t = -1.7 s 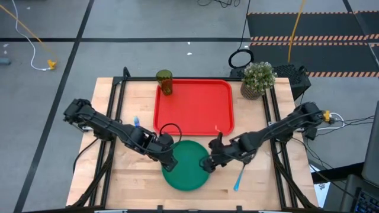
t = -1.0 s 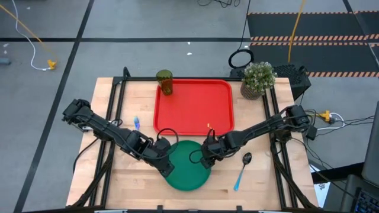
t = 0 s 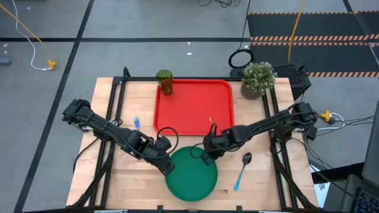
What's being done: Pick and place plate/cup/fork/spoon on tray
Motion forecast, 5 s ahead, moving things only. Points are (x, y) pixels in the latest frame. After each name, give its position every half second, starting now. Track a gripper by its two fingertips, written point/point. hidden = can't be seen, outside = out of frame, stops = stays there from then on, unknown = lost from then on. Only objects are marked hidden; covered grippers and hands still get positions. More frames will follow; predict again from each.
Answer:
green plate: (191, 173) (193, 151) (194, 128) (192, 113) (188, 111) stops
robot's left gripper: (165, 159)/(170, 165) (163, 149)/(168, 155) (163, 130)/(169, 135) (163, 120)/(169, 124) (164, 117)/(171, 120) (164, 117)/(171, 120) (164, 117)/(171, 120) (162, 120)/(169, 123) (147, 122)/(155, 123) (140, 127)/(148, 128) (137, 132)/(145, 131)
robot's right gripper: (209, 156)/(209, 156) (218, 138)/(218, 138) (214, 117)/(214, 117) (211, 104)/(211, 104) (206, 104)/(206, 104) (207, 102)/(207, 102) (208, 101)/(209, 101) (206, 98)/(209, 98) (209, 95)/(213, 93) (209, 103)/(213, 101) (212, 116)/(215, 112)

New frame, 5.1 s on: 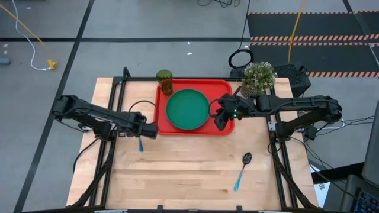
blue-handled fork: (139, 134) (139, 134) (139, 134) (139, 133) (140, 132) (145, 129) (153, 123) (165, 117) (168, 112) (169, 108) (169, 106)
robot's left gripper: (136, 132)/(144, 131) (134, 133)/(142, 132) (134, 133)/(141, 131) (136, 130)/(140, 129) (138, 128)/(138, 128) (144, 125)/(144, 125) (154, 119)/(154, 119) (164, 113)/(165, 112) (167, 108)/(167, 107) (169, 102)/(169, 102) (168, 100)/(168, 100)
robot's right gripper: (213, 116)/(216, 112) (215, 110)/(218, 105) (218, 110)/(221, 105) (218, 111)/(221, 106) (218, 111)/(221, 106) (217, 111)/(220, 107) (212, 108)/(215, 105) (198, 113)/(201, 110) (186, 133)/(192, 127) (181, 127)/(187, 123) (178, 122)/(185, 118)

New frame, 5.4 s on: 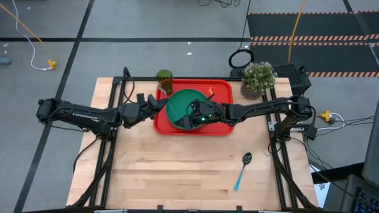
blue-handled fork: (170, 106) (170, 106) (170, 105) (170, 105) (187, 92) (207, 81) (220, 84) (222, 96) (223, 105) (222, 108) (219, 110)
robot's left gripper: (168, 100)/(168, 100) (168, 100)/(168, 100) (168, 101)/(169, 100) (170, 109)/(172, 107) (171, 117)/(173, 117) (171, 123)/(173, 123) (171, 129)/(173, 129) (169, 133)/(171, 134) (169, 126)/(171, 125) (170, 118)/(172, 116) (170, 115)/(172, 113)
robot's right gripper: (175, 122)/(180, 119) (176, 118)/(177, 117) (178, 118)/(178, 118) (179, 117)/(179, 117) (192, 105)/(192, 105) (216, 96)/(216, 96) (226, 99)/(226, 99) (222, 112)/(222, 112) (223, 117)/(223, 117) (221, 118)/(221, 118) (217, 118)/(217, 118)

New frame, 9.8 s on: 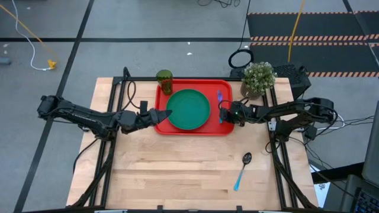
blue-handled fork: (220, 106) (220, 106) (219, 107) (218, 107) (216, 108) (216, 108) (215, 109) stops
robot's right gripper: (221, 118)/(221, 118) (220, 117)/(222, 118) (215, 96)/(217, 95) (221, 109)/(221, 109) (217, 110)/(217, 110) (219, 111)/(219, 111) (223, 115)/(223, 115) (226, 126)/(226, 126) (223, 127)/(223, 127) (218, 126)/(218, 126) (214, 126)/(214, 126)

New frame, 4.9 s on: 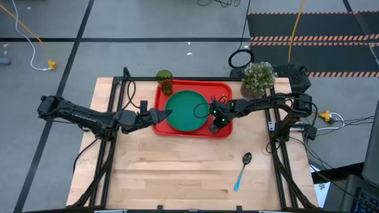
robot's left gripper: (171, 113)/(173, 111) (171, 113)/(173, 111) (171, 114)/(173, 112) (171, 115)/(173, 115) (170, 120)/(173, 120) (170, 120)/(173, 120) (169, 133)/(172, 134) (153, 146)/(157, 149) (155, 140)/(155, 141) (157, 135)/(158, 135) (157, 130)/(157, 130)
robot's right gripper: (215, 127)/(215, 127) (214, 126)/(214, 126) (219, 125)/(219, 125) (227, 143)/(227, 143) (227, 140)/(227, 140) (225, 132)/(225, 132) (222, 130)/(222, 130) (215, 115)/(215, 115) (213, 110)/(213, 110) (214, 109)/(214, 109) (209, 104)/(210, 104)

